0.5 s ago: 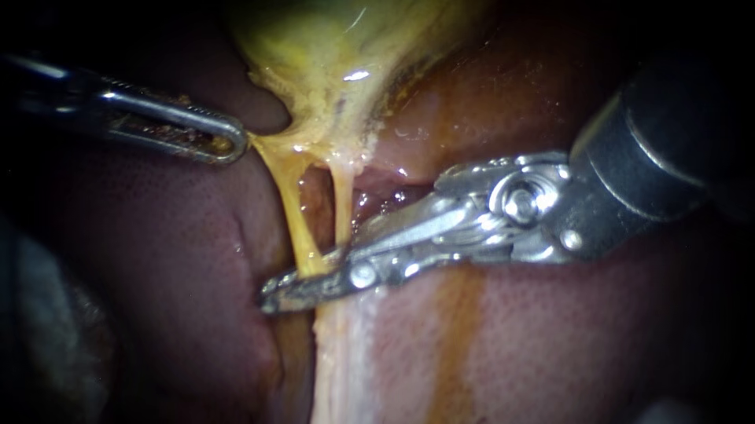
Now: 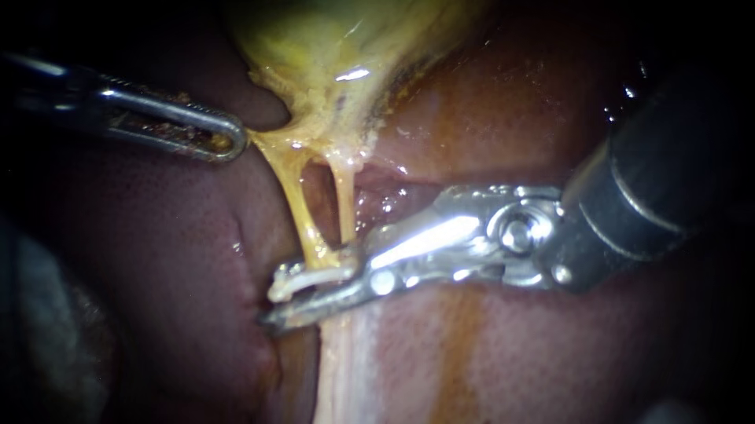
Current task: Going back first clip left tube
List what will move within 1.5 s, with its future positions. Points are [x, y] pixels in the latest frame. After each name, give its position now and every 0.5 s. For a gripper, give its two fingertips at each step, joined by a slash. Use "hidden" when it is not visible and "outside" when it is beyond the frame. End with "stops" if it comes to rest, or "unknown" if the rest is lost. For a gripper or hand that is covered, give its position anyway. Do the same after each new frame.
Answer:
right gripper: [277, 271]/[262, 320] [304, 225]/[281, 292] [381, 205]/[371, 284] [438, 206]/[438, 289]

